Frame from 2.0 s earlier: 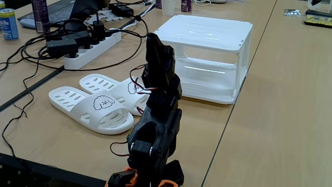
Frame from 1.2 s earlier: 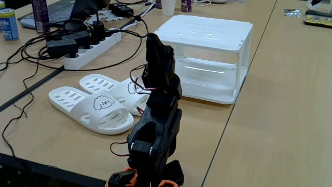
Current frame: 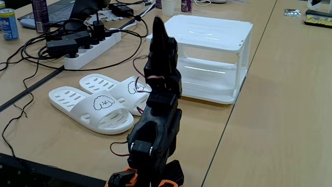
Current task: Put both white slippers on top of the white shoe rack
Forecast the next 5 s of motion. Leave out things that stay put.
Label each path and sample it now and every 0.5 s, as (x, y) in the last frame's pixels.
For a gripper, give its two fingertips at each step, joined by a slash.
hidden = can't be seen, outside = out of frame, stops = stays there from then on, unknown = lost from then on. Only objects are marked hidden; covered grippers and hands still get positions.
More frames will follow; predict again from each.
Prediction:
gripper: (159, 15)/(159, 14) outside outside outside (199, 41)/(199, 42) (161, 61)/(161, 61) (119, 86)/(120, 86) (104, 88)/(105, 88) (102, 99)/(103, 103) (105, 100)/(106, 111) (113, 96)/(114, 107)

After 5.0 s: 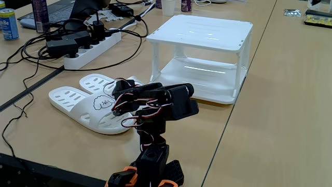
white slipper with dog print: (92, 110) (92, 110) (92, 110) (91, 110) (91, 109) (90, 110) (88, 107) (85, 94) (60, 78) (65, 59) (86, 36)
gripper: (113, 96)/(114, 107) (110, 101)/(110, 113) (108, 97)/(108, 109) (105, 99)/(105, 111) (104, 98)/(104, 110) (98, 103)/(99, 114) (97, 101)/(97, 110) (97, 89)/(97, 90) (79, 63)/(78, 64) (78, 53)/(78, 54) (96, 24)/(96, 26)

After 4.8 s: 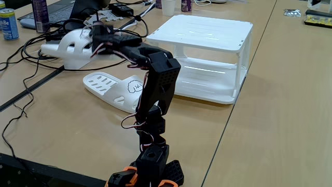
white slipper with dog print: (76, 45) (100, 21) (136, 7) (164, 3) (180, 4) (190, 8) (191, 11) (192, 14) (185, 16) (176, 18) (172, 21)
gripper: (92, 35)/(92, 36) (112, 11)/(112, 12) outside outside outside outside/(193, 1) (192, 4)/(191, 5) (193, 8)/(192, 12) (187, 7)/(184, 15) (166, 6)/(164, 14) (168, 15)/(166, 23)

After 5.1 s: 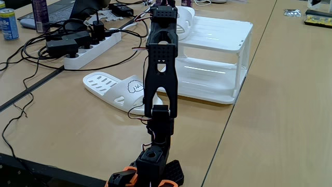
white slipper with dog print: (123, 93) (123, 93) (123, 93) (123, 93) (123, 93) (123, 93) (123, 93) (123, 93) (123, 93) (122, 90) (120, 86)
gripper: (168, 16)/(166, 23) (168, 17)/(166, 24) (169, 20)/(167, 27) (176, 12)/(174, 20) (213, 48)/(209, 56) (193, 78)/(190, 85) (156, 77)/(154, 87) (152, 82)/(150, 92) (150, 84)/(148, 94) (143, 85)/(141, 95) (132, 83)/(131, 91)

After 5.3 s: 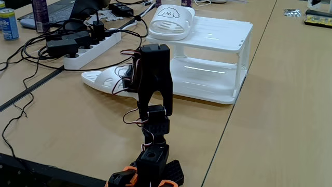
white slipper with dog print: (119, 83) (104, 72) (89, 61) (101, 33) (125, 6) (172, 4) (213, 3) (225, 10) (231, 17) (227, 17) (220, 15)
gripper: (130, 76)/(130, 77) (100, 62)/(100, 64) (101, 52)/(101, 53) (128, 21)/(128, 22) outside outside outside outside/(227, 1) (236, 9)/(236, 10) (238, 8)/(237, 9) (225, 6)/(224, 7)

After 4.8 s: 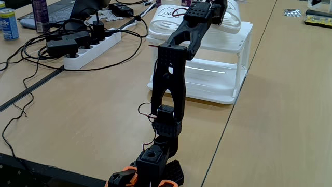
white slipper with dog print: (220, 15) (219, 15) (215, 21) (210, 27) (208, 27) (206, 27) stops
gripper: (226, 6)/(225, 7) (225, 6)/(224, 7) (225, 5)/(222, 13) (211, 17)/(208, 25) (209, 17)/(206, 25) (198, 16)/(195, 24) (205, 17)/(202, 25) (191, 1)/(189, 9) outside (130, 13)/(129, 14) (146, 44)/(146, 45)

